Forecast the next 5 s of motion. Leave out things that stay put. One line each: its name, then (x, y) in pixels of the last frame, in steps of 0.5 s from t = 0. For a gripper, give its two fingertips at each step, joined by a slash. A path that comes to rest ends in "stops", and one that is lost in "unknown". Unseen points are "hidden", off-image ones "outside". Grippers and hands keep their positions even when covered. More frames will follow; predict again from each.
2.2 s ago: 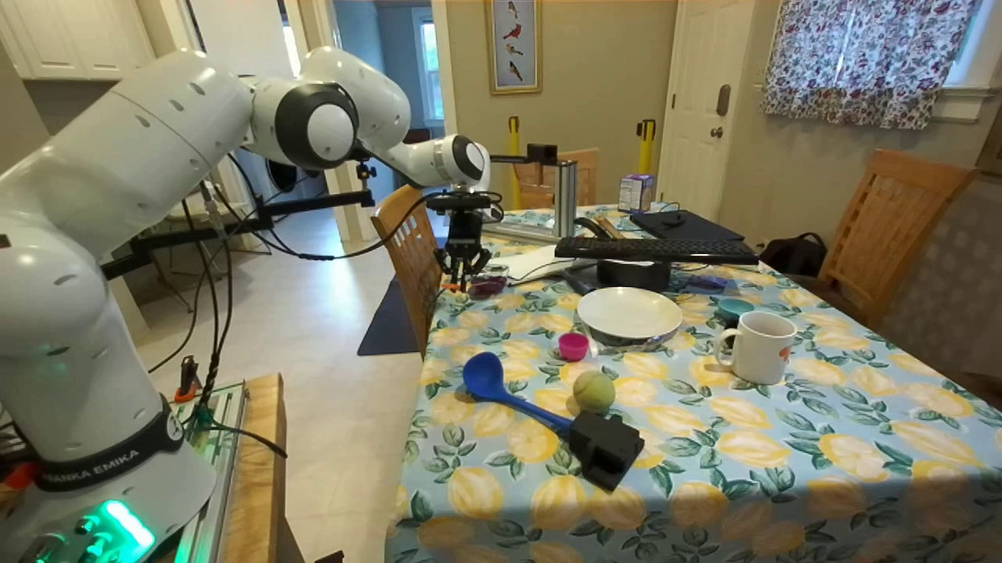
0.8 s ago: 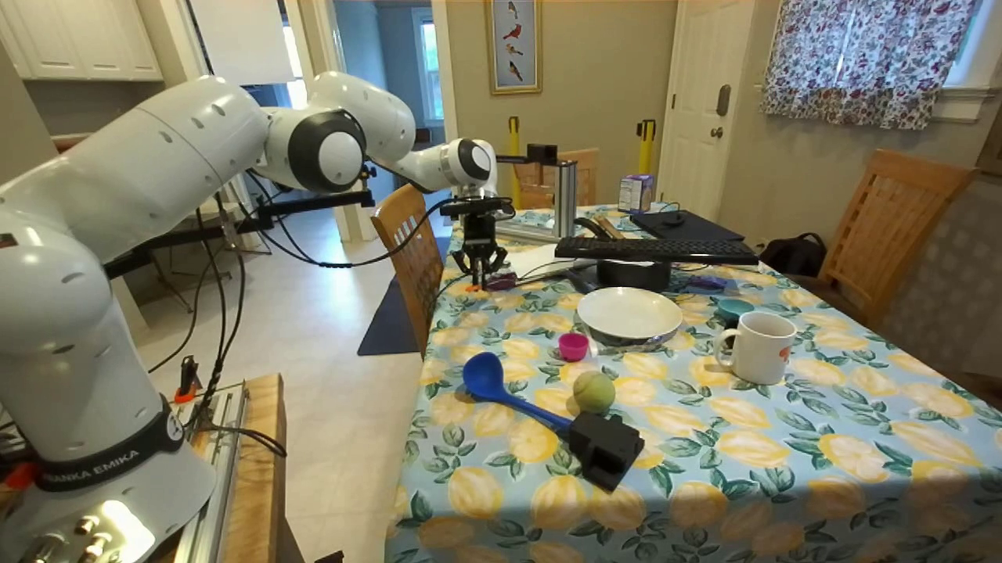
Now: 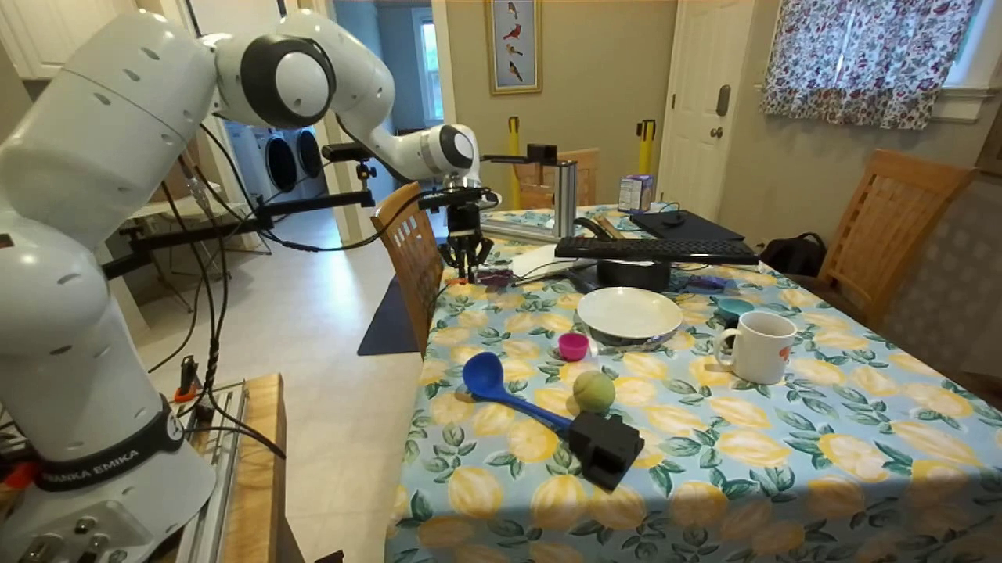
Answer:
spatula with orange handle: (474, 280) (460, 283) (447, 290) (440, 298) (446, 301) (455, 299) (477, 292) (499, 282) (509, 278) (517, 282) (552, 283)
purple and white snack packet: (495, 274) (490, 272) (485, 275) (482, 277) (489, 278) (501, 275) (528, 267) (556, 259) (568, 256) (572, 262) (601, 265)
gripper: (472, 283)/(465, 284) (453, 287)/(447, 288) (423, 293)/(418, 294) (420, 309)/(415, 309) (422, 312)/(417, 312) (430, 310)/(425, 310) (457, 305)/(452, 304) (484, 289)/(479, 289) (489, 287)/(484, 287) (496, 293)/(490, 293) (533, 294)/(526, 294)

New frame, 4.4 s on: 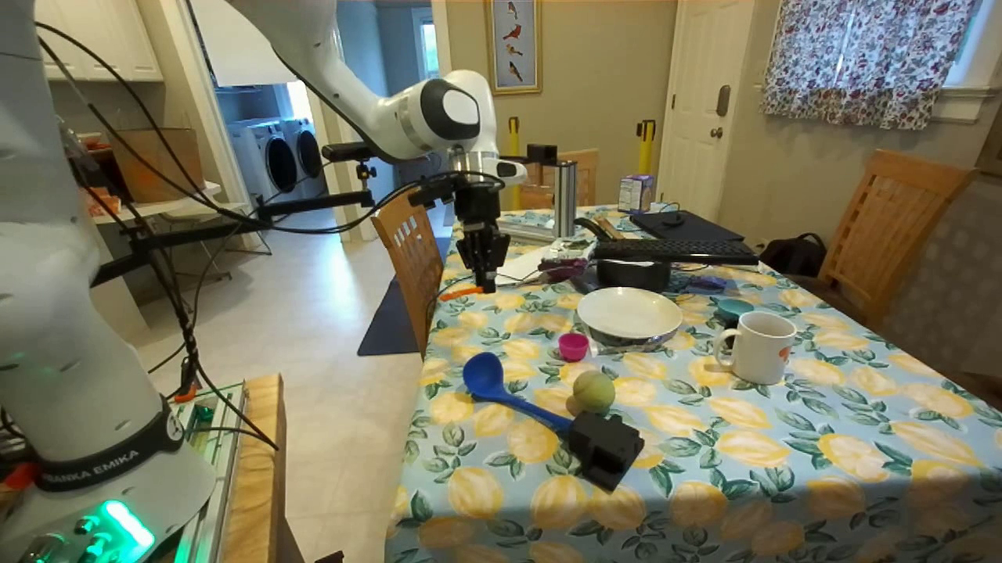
spatula with orange handle: (510, 281) (545, 283) (579, 284) (596, 293) (598, 302) (597, 310) (587, 305) (579, 294) (581, 299) (585, 307) (588, 314)
purple and white snack packet: (567, 261) (595, 264) (624, 267) (638, 276) (637, 286) (632, 294) (620, 294) (616, 289) (619, 294) (624, 301) (628, 309)
gripper: (491, 292)/(486, 292) (525, 294)/(519, 294) (559, 294)/(552, 294) (576, 300)/(569, 300) (579, 307)/(572, 307) (578, 315)/(572, 315) (567, 309)/(560, 309) (561, 296)/(554, 295) (563, 300)/(556, 298) (570, 309)/(563, 306) (571, 316)/(564, 313)

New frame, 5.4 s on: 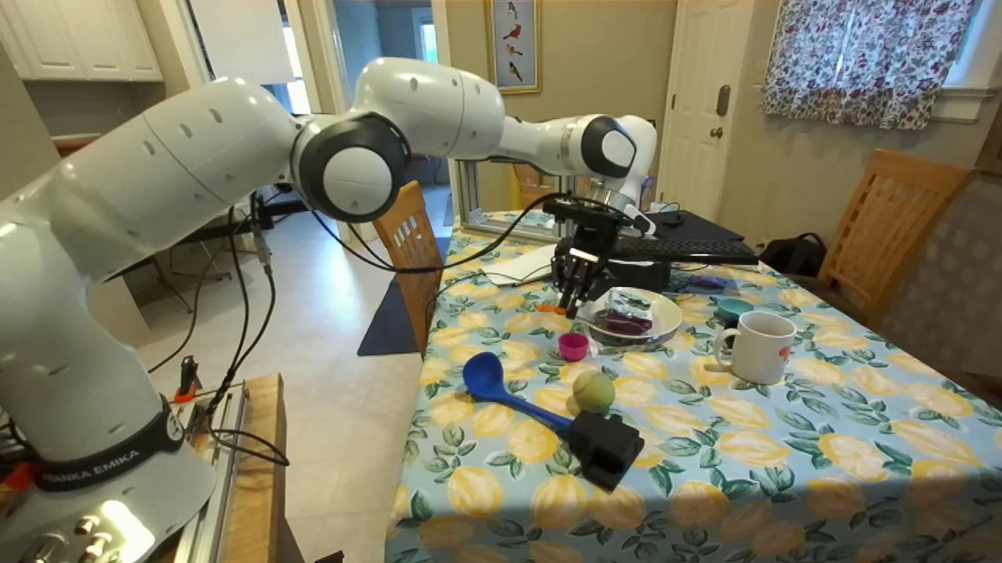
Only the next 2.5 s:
spatula with orange handle: (587, 314) (558, 294) (552, 290) (547, 287) (539, 298) (537, 302)
gripper: (570, 319)/(562, 316) (546, 301)/(539, 297) (551, 285)/(543, 283) (541, 296)/(535, 296) (538, 305)/(526, 302) (529, 296)/(508, 289)

